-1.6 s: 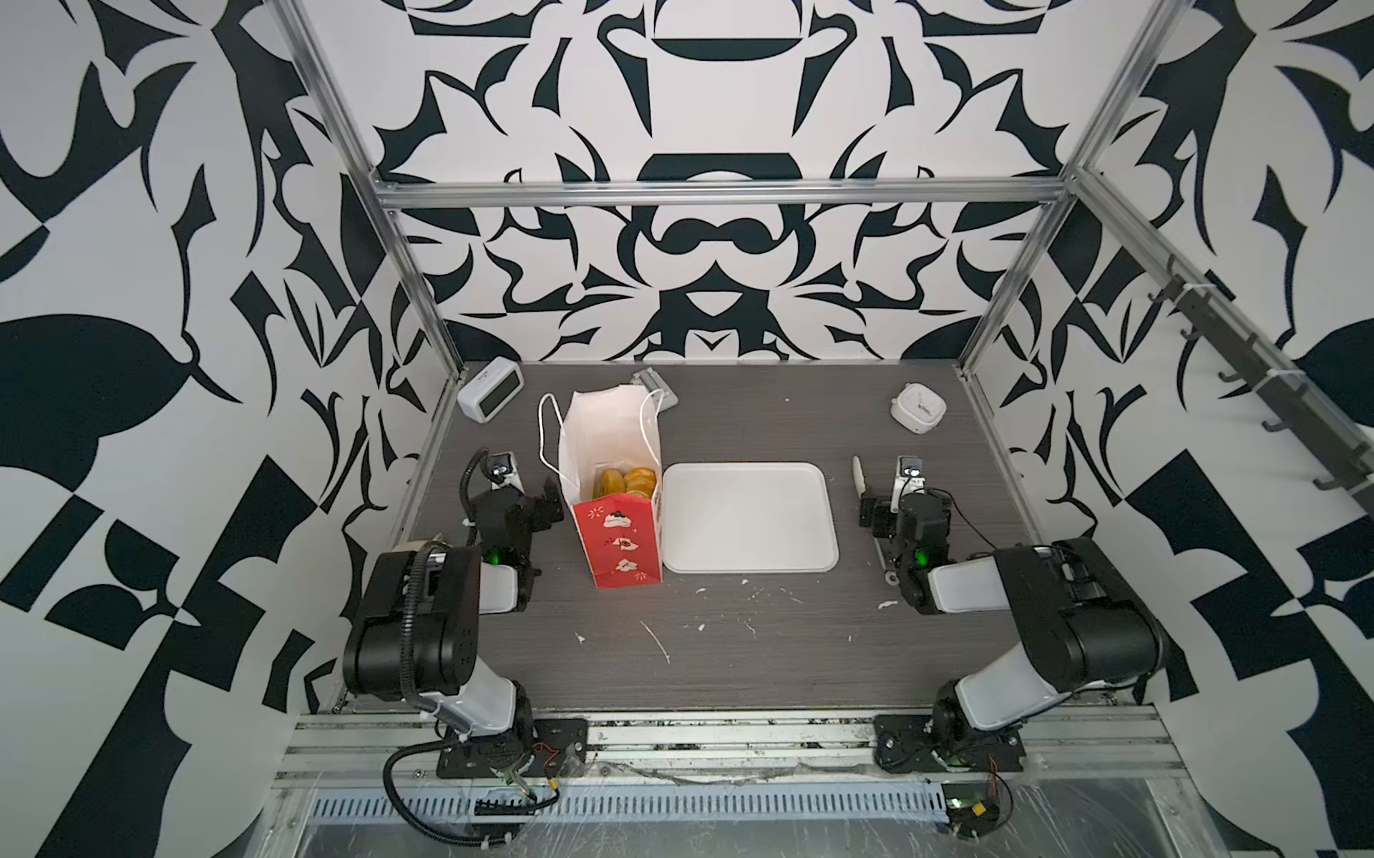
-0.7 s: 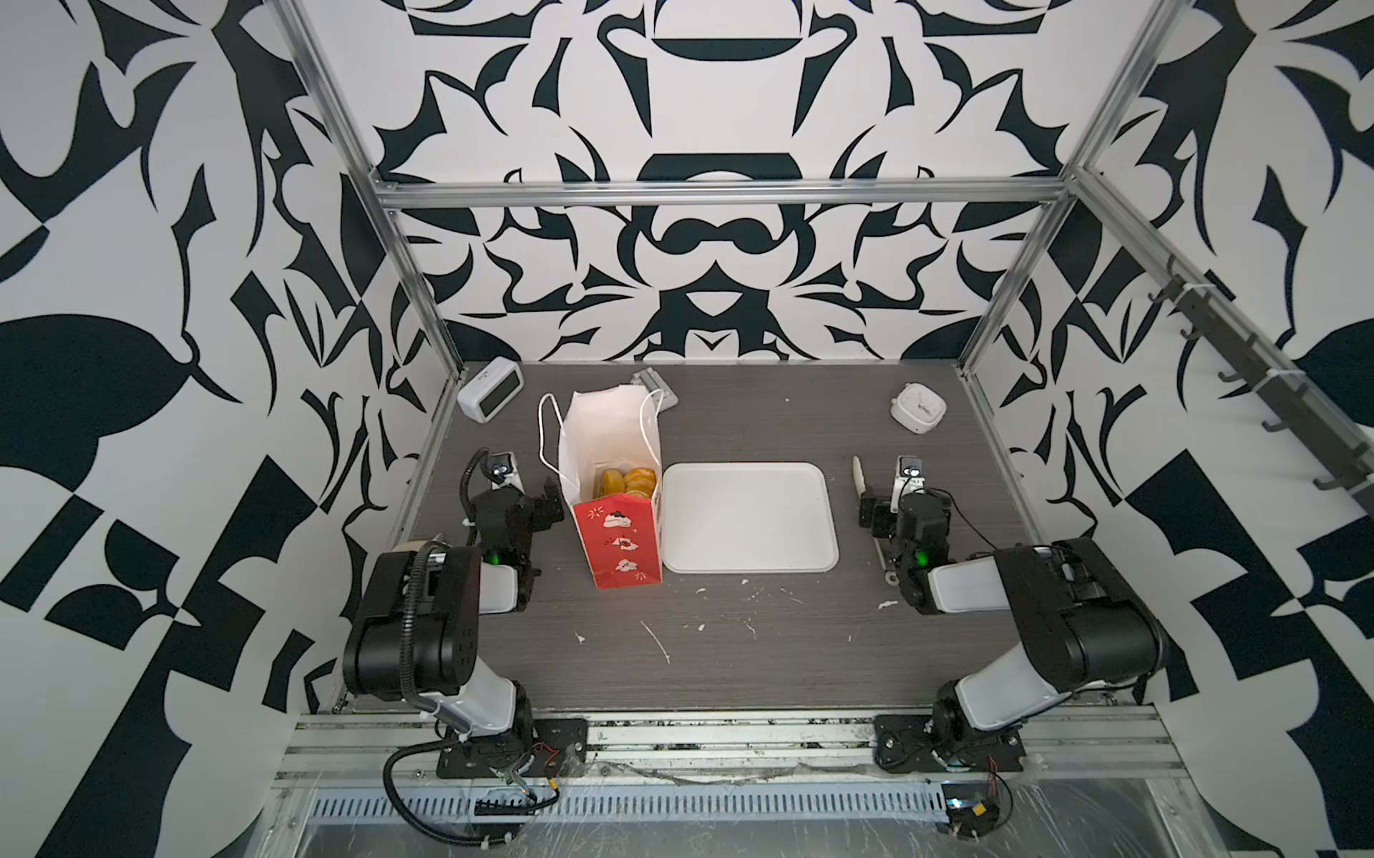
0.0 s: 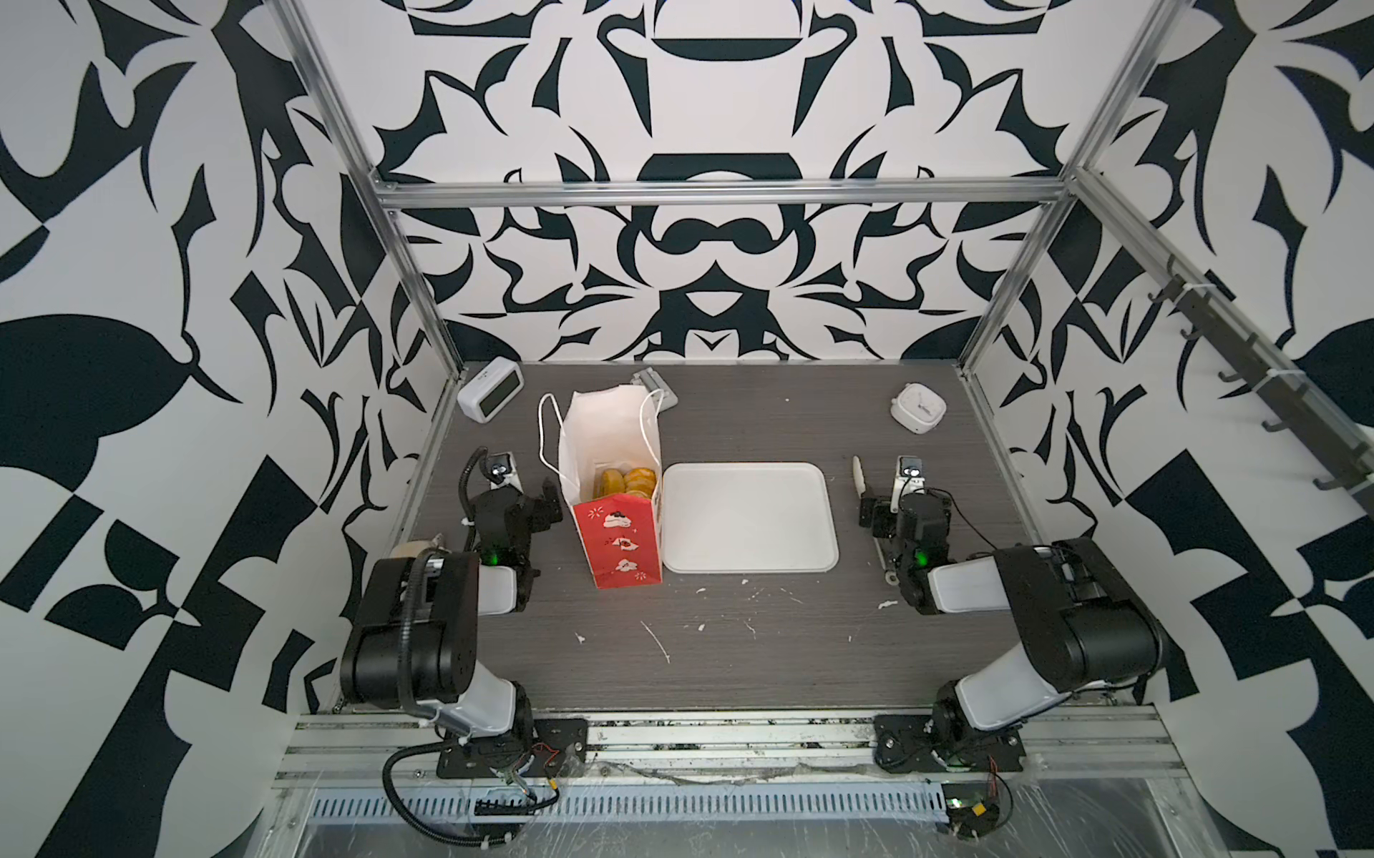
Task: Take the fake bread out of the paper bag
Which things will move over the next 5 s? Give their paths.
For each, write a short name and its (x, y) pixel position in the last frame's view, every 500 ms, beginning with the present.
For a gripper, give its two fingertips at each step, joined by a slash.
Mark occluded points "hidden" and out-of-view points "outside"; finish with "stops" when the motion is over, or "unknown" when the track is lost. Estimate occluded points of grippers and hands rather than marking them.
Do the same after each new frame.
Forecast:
red and white paper bag: (614, 493) (614, 493) (614, 493) (614, 493) (614, 493) (611, 481) (601, 457) (584, 424) (616, 432) (614, 445) (616, 452)
long ridged bread: (640, 489) (640, 489) (640, 489) (640, 489) (640, 489) (632, 482) (623, 472) hidden (645, 454) (660, 473) (663, 480)
round golden bread: (610, 487) (610, 487) (610, 487) (610, 487) (610, 487) (605, 476) (599, 461) hidden hidden hidden hidden
robot's left gripper: (492, 490)/(544, 480) (443, 437)/(504, 412) (524, 478)/(565, 461) (558, 479)/(592, 466) (549, 465)/(573, 455) (561, 461)/(568, 459) (561, 396)/(562, 396) (565, 367)/(566, 367) (643, 407)/(644, 407) (647, 430)/(649, 430) (652, 436)/(653, 436)
robot's right gripper: (871, 490)/(925, 492) (850, 464)/(908, 461) (845, 480)/(903, 473) (844, 486)/(902, 479) (840, 493)/(895, 485) (839, 494)/(894, 486) (845, 498)/(902, 490) (865, 497)/(924, 495) (879, 521)/(940, 526) (864, 531)/(920, 540) (856, 534)/(909, 543)

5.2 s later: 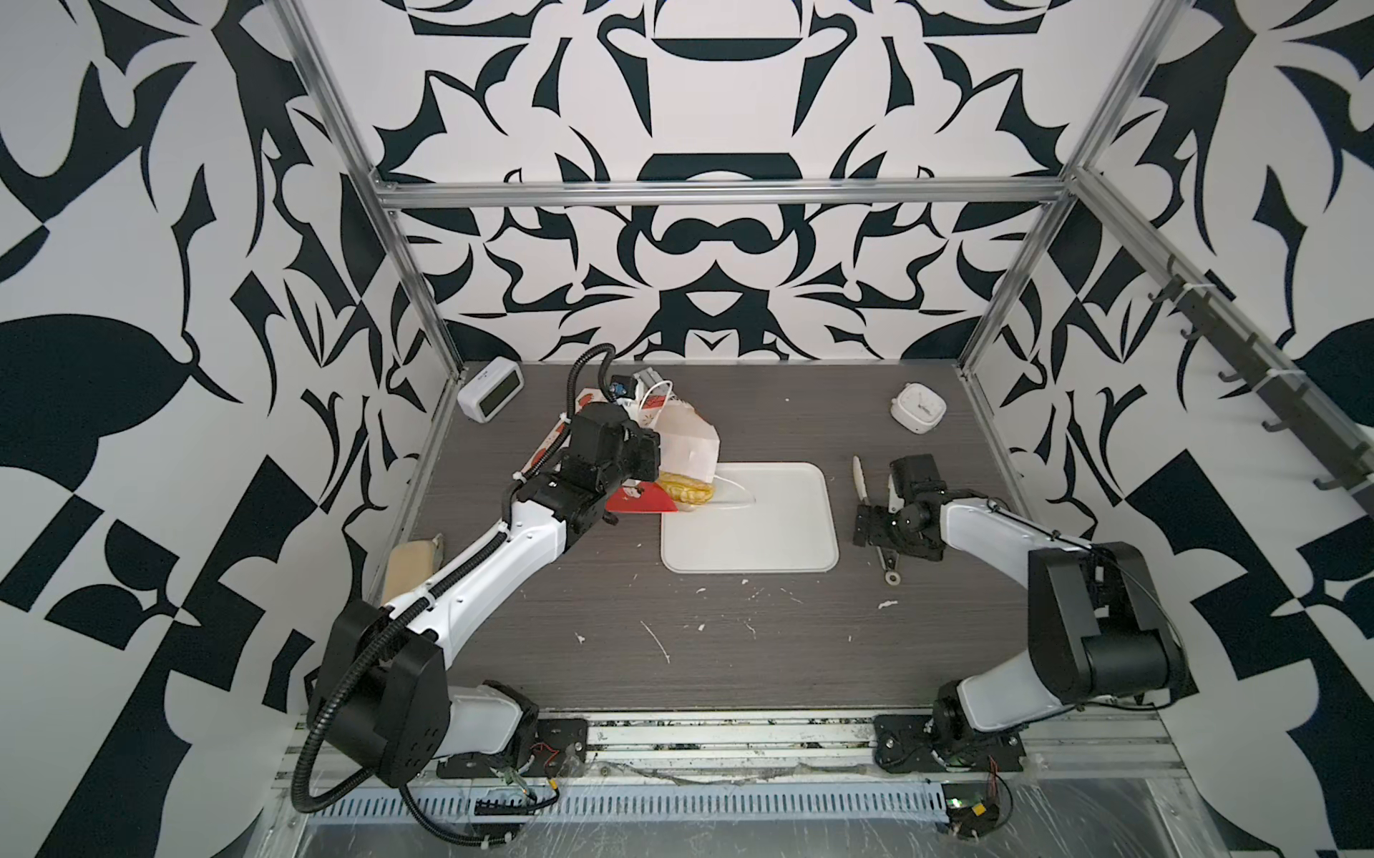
white-tipped metal tongs: (880, 517) (885, 517) (832, 532) (801, 545) (800, 553) (797, 550) (791, 544) (762, 538) (728, 532) (711, 523) (704, 515)
robot's left gripper: (651, 433)/(652, 433) (652, 441)/(653, 441) (653, 451)/(654, 452) (657, 462)/(659, 462) (658, 463)/(660, 463) (660, 465)/(661, 465) (660, 464)/(662, 465) (661, 465)/(663, 466) stops
robot's right gripper: (857, 535)/(909, 545) (874, 530)/(891, 534) (859, 516)/(867, 516) (794, 585)/(802, 580) (800, 572)/(811, 562) (796, 569)/(811, 557) (794, 563)/(806, 553) (770, 565)/(782, 550) (745, 558)/(756, 542) (729, 549)/(739, 532) (725, 544)/(736, 526)

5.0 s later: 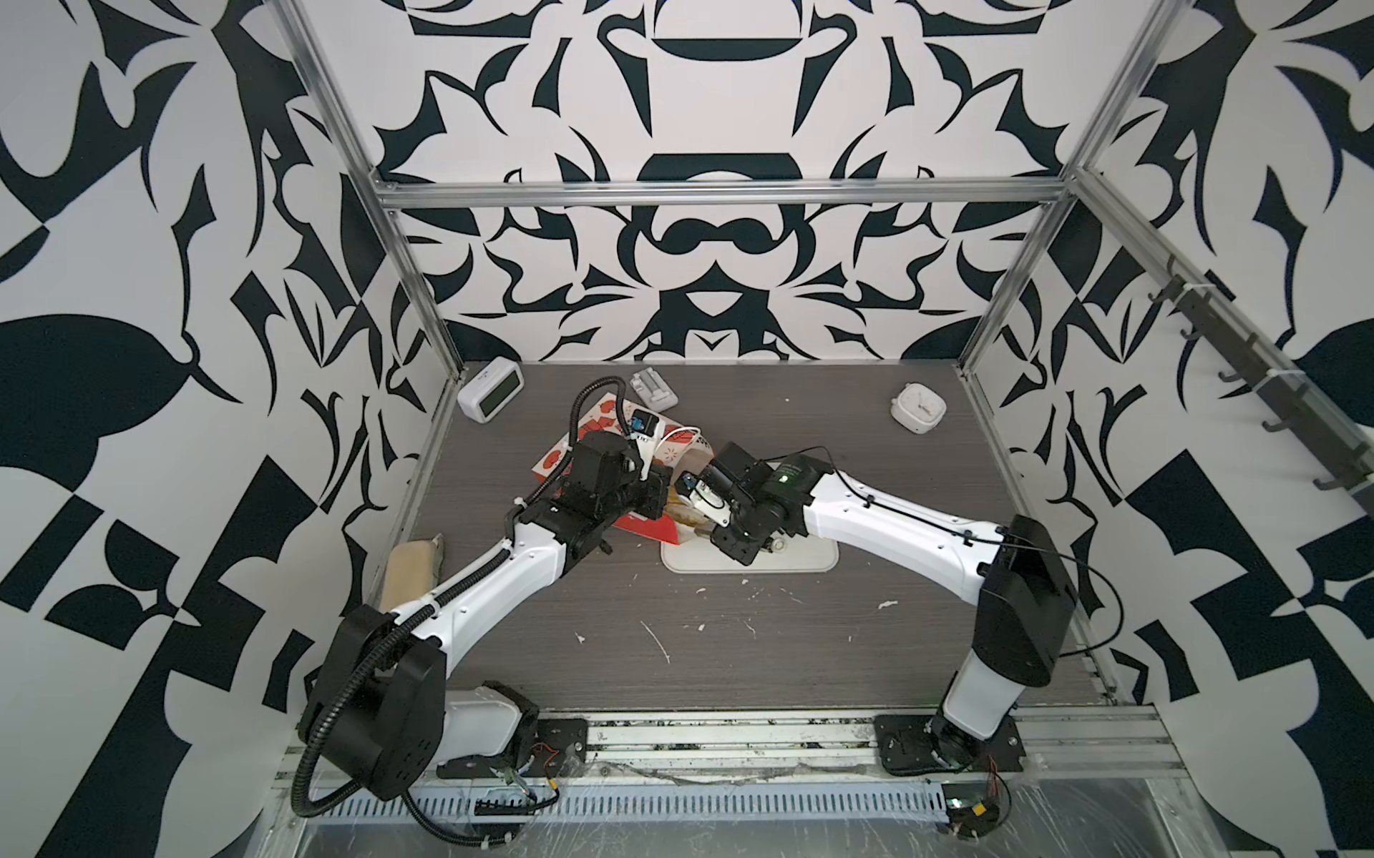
long ridged bread: (670, 506) (668, 504) (669, 506) (669, 506) (668, 506) (666, 506) (669, 504) (674, 500) (679, 496) (727, 498) (775, 498)
white-tipped metal tongs: (704, 515) (711, 511) (732, 511) (737, 514) (730, 512) (720, 505) (720, 503) (730, 506) (739, 508) (788, 536) (835, 561)
robot's right gripper: (725, 544)/(736, 526) (737, 535)/(745, 524) (741, 527)/(747, 518) (748, 532)/(760, 518) (738, 529)/(750, 514) (731, 530)/(745, 512) (725, 534)/(739, 516) (729, 532)/(737, 520) (737, 524)/(745, 515) (793, 559)/(803, 554) (831, 575)/(842, 574)

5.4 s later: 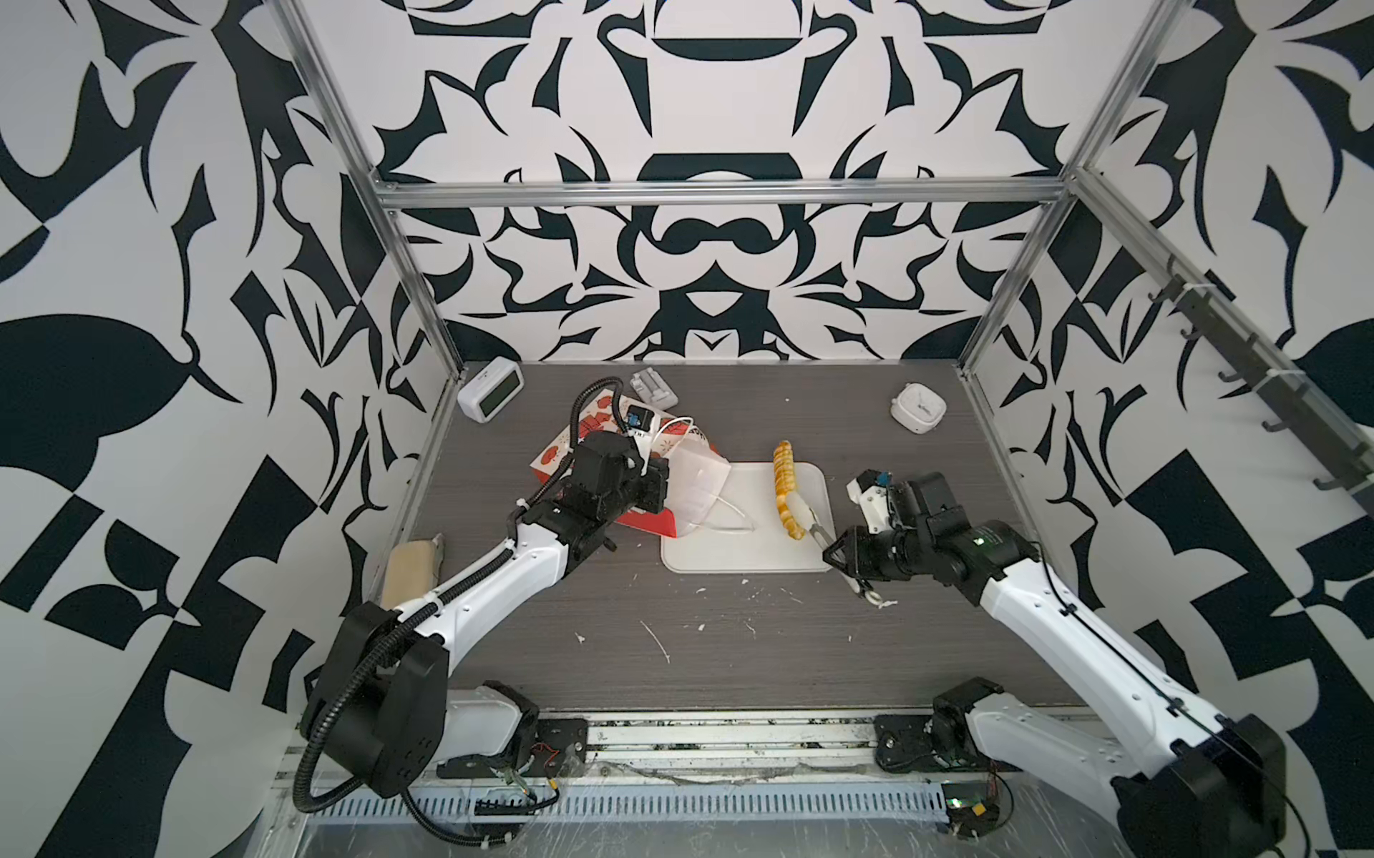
long ridged bread: (786, 489) (786, 504) (796, 512) (802, 514) stops
white-tipped metal tongs: (835, 549) (835, 562) (847, 570) (850, 554) (839, 544) (828, 552) (803, 549) (756, 543) (709, 539) stops
robot's right gripper: (824, 556)/(835, 558) (823, 575)/(833, 578) (835, 578)/(852, 583) (857, 563)/(877, 567) (817, 552)/(832, 555) (819, 561)/(834, 564) (818, 563)/(831, 564) (749, 558)/(762, 553) (694, 555)/(706, 550) (690, 549)/(702, 543) (695, 544)/(709, 538)

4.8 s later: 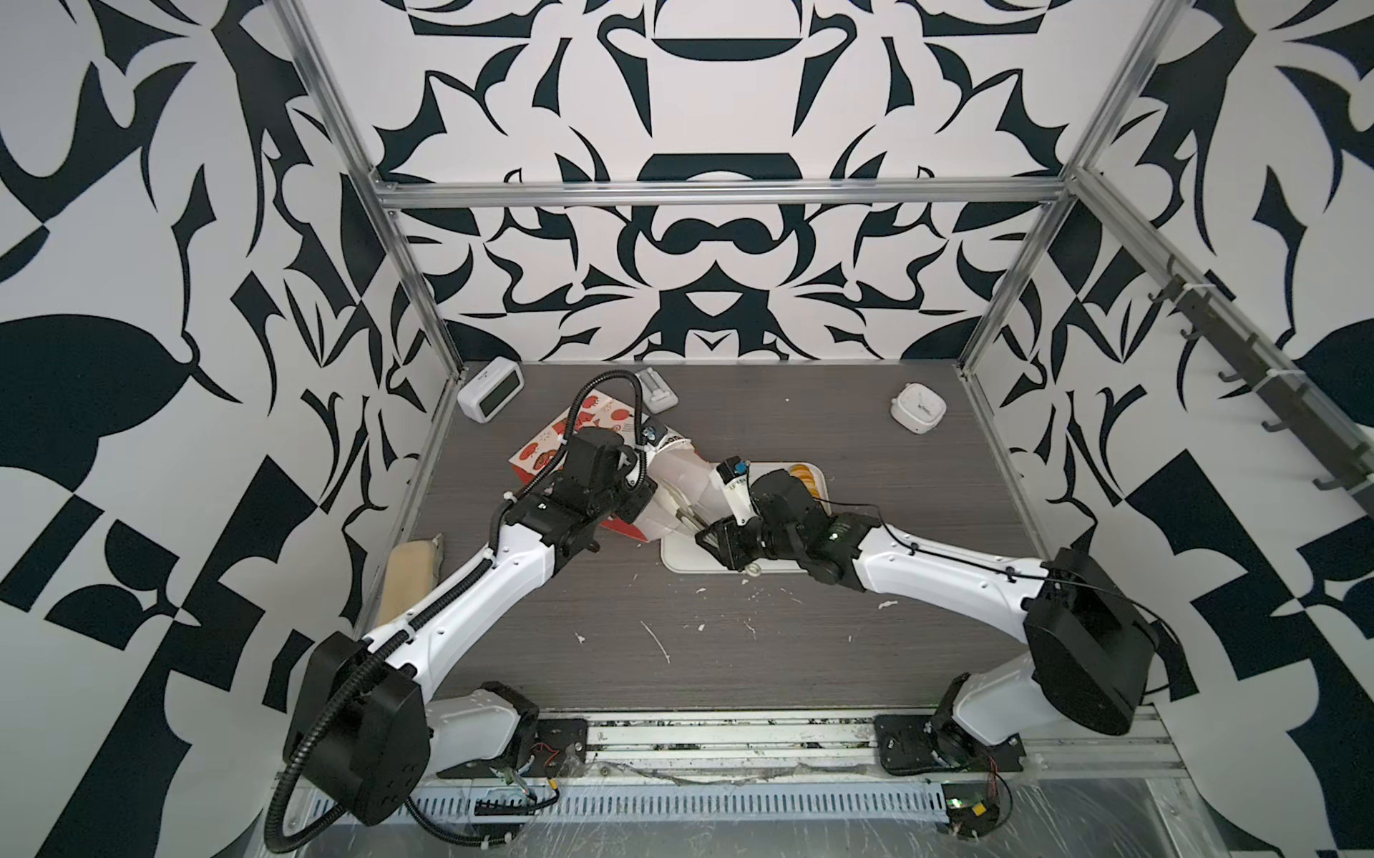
white-tipped metal tongs: (706, 530) (696, 534) (670, 528) (656, 516) (652, 511) (650, 513) (646, 517) (642, 511) stops
robot's left gripper: (643, 467)/(644, 467) (640, 477)/(641, 477) (644, 481)/(645, 482) (644, 482)/(645, 483) (643, 481)/(644, 482) (642, 475)/(645, 478) (645, 473)/(649, 476) (647, 473)/(651, 476) (646, 472)/(662, 485) (647, 476)/(662, 489) (649, 483)/(651, 485)
robot's right gripper: (696, 539)/(710, 534) (685, 546)/(699, 542) (663, 538)/(677, 537) (647, 521)/(662, 523) (649, 515)/(663, 517) (640, 522)/(654, 524) (632, 522)/(647, 523) (629, 505)/(645, 507) stops

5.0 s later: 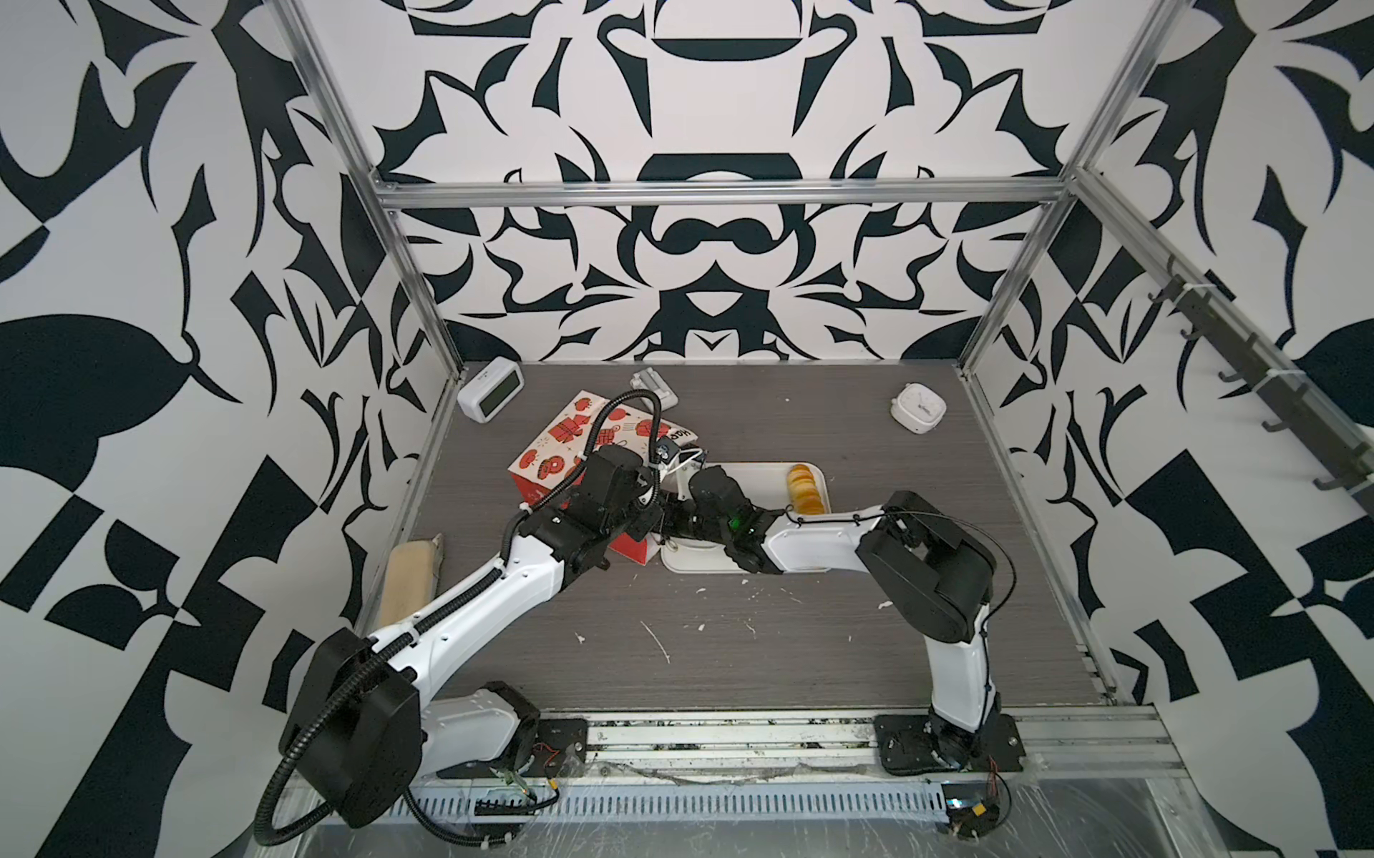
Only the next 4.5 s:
white-tipped metal tongs: (638, 504) (646, 513) (650, 511) (654, 503) (651, 498) (648, 491) (648, 493) (674, 508) (715, 530) (739, 543)
robot's right gripper: (628, 506)/(643, 509) (634, 519)/(649, 522) (635, 512)/(650, 516) (648, 504)/(663, 508) (643, 491)/(658, 496) (638, 488)/(652, 493) (637, 488)/(646, 491) (661, 507)/(669, 510) (701, 534)/(708, 537) (768, 564)/(775, 566)

